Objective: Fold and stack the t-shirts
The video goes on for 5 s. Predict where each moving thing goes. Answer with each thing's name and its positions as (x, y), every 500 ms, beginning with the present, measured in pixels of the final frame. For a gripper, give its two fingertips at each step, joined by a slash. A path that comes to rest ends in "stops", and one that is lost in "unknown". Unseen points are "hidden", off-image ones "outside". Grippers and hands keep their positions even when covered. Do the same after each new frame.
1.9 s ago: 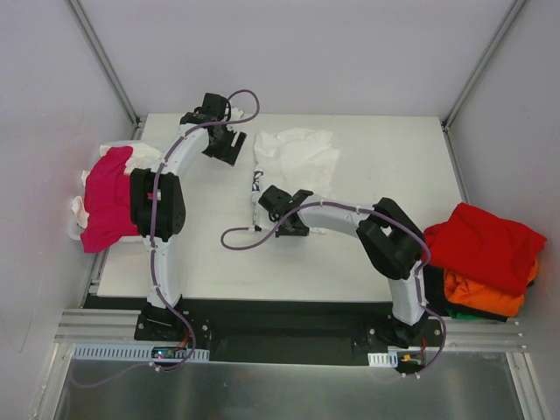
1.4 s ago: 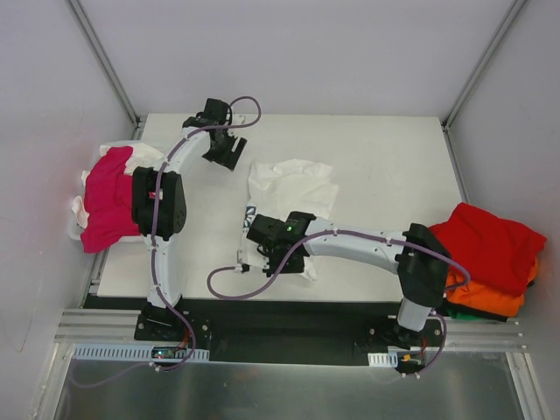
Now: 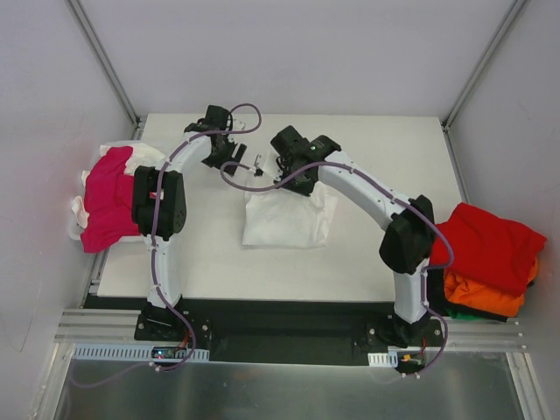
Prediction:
white t-shirt: (289, 207) (291, 200) (295, 195) (299, 182) (302, 177) (302, 177) (302, 177) (300, 179) (296, 182) (291, 190) (291, 192)
robot's left gripper: (213, 166)/(232, 174) (213, 169)/(232, 178) (213, 171)/(231, 179) (213, 170)/(231, 179) (211, 174)/(230, 182) (209, 174)/(227, 183) (203, 162)/(222, 171) (193, 154)/(214, 164) (187, 141)/(208, 150) (185, 139)/(207, 149) (207, 145)/(229, 157)
robot's right gripper: (303, 192)/(303, 192) (306, 184)/(306, 184) (310, 177)/(310, 177) (316, 159)/(316, 159) (314, 159)/(316, 156) (310, 173)/(319, 149) (301, 176)/(311, 150) (295, 184)/(303, 160) (289, 190)/(292, 164) (279, 203)/(278, 176) (313, 161)/(329, 135)

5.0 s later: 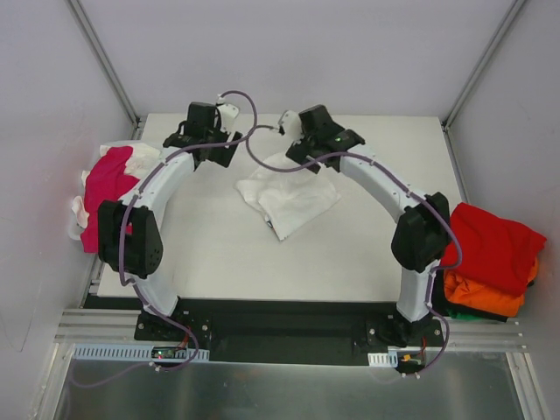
white t-shirt: (291, 192) (291, 192) (291, 192) (291, 192) (293, 192) (293, 192) (293, 194) (293, 199) (294, 207) (311, 207) (326, 214)
robot's left gripper: (207, 145)/(229, 157) (255, 168)/(271, 188) (259, 185)/(272, 205) (259, 192)/(271, 211) (261, 196)/(273, 216) (265, 195)/(277, 215) (267, 195)/(278, 216) (265, 197)/(276, 218) (262, 191)/(273, 213) (257, 164)/(270, 186) (242, 161)/(257, 183)
robot's right gripper: (313, 161)/(329, 135) (326, 173)/(344, 164) (319, 180)/(334, 177) (316, 182)/(330, 181) (325, 180)/(339, 180) (323, 182)/(336, 183) (318, 186)/(328, 192) (307, 200)/(317, 205) (314, 218)/(314, 218) (329, 213)/(329, 213) (361, 215)/(362, 215)

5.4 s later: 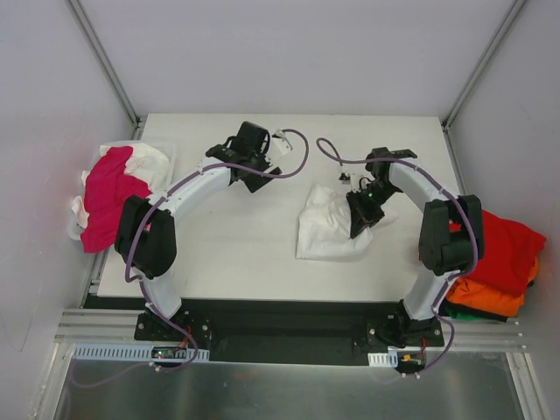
white t-shirt: (336, 224) (328, 228) (326, 230) (329, 231) (331, 230) stops
robot's left gripper: (243, 160)/(257, 182) (251, 155)/(265, 178) (258, 157)/(271, 180) (279, 167)/(291, 191) (285, 174)/(296, 197) (286, 177)/(297, 200) (285, 180)/(296, 203) (287, 183)/(298, 206) (296, 197)/(306, 221) (300, 203)/(310, 226) (301, 204)/(311, 226)
robot's right gripper: (353, 236)/(353, 236) (340, 247)/(341, 247) (349, 249)/(359, 247) (361, 247)/(377, 243) (360, 244)/(378, 243) (359, 223)/(374, 229) (368, 218)/(384, 226) (364, 212)/(376, 223) (360, 210)/(371, 222) (355, 213)/(367, 222) (355, 217)/(366, 224)

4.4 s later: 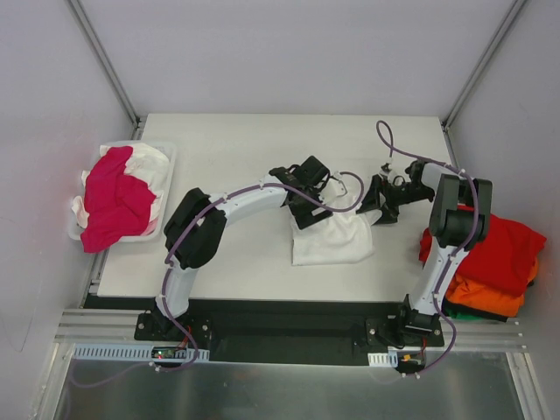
white t-shirt: (333, 228) (333, 228) (333, 228) (332, 227) (331, 227) (328, 227) (326, 228) (334, 226) (357, 220) (396, 220) (436, 218)
robot's left gripper: (298, 202)/(308, 226) (301, 204)/(311, 227) (301, 203)/(312, 225) (300, 199)/(310, 222) (300, 199)/(310, 222) (299, 200)/(309, 222) (298, 200)/(309, 223) (289, 191)/(301, 213) (280, 182)/(293, 203) (278, 183)/(291, 205) (279, 188)/(291, 209)
robot's right gripper: (356, 212)/(367, 222) (355, 216)/(366, 222) (357, 221)/(366, 227) (357, 223)/(366, 228) (352, 213)/(360, 221) (345, 215)/(354, 223) (346, 219)/(346, 219) (355, 212)/(356, 213) (377, 203)/(378, 203) (417, 198)/(418, 198) (459, 204)/(460, 204)

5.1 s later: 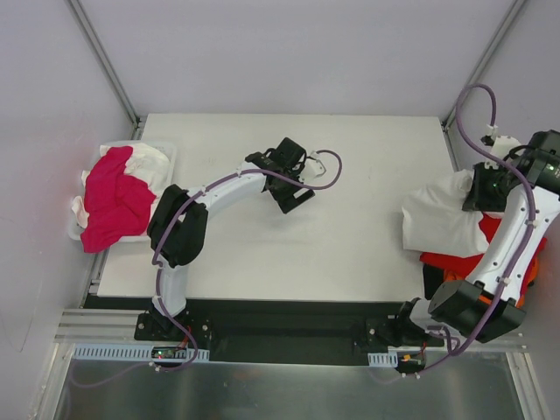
white t-shirt: (448, 218) (464, 234) (477, 239) (484, 244) (488, 248) (489, 249) stops
robot's right gripper: (467, 207)/(469, 208) (499, 235)/(500, 235) (521, 252)/(523, 253) (548, 251)/(549, 251) (513, 257)/(546, 264) (499, 237)/(545, 236) (498, 234)/(544, 230) (504, 241)/(548, 234) (490, 253)/(532, 252) (489, 255)/(528, 256) (485, 255)/(522, 255)

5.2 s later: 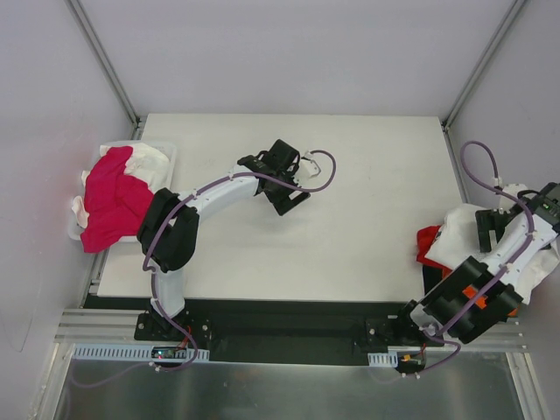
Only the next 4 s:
robot's left gripper: (275, 189)/(288, 210) (275, 189)/(288, 210) (274, 190)/(287, 212) (273, 191)/(286, 212) (272, 194)/(285, 215) (271, 194)/(285, 215) (272, 191)/(285, 212) (236, 169)/(260, 181) (223, 168)/(250, 179)
robot's right gripper: (485, 249)/(523, 247) (490, 229)/(533, 223) (468, 242)/(506, 238) (471, 248)/(508, 244) (484, 255)/(521, 253) (482, 254)/(518, 254) (473, 228)/(513, 222) (400, 219)/(430, 207) (348, 209)/(371, 194)

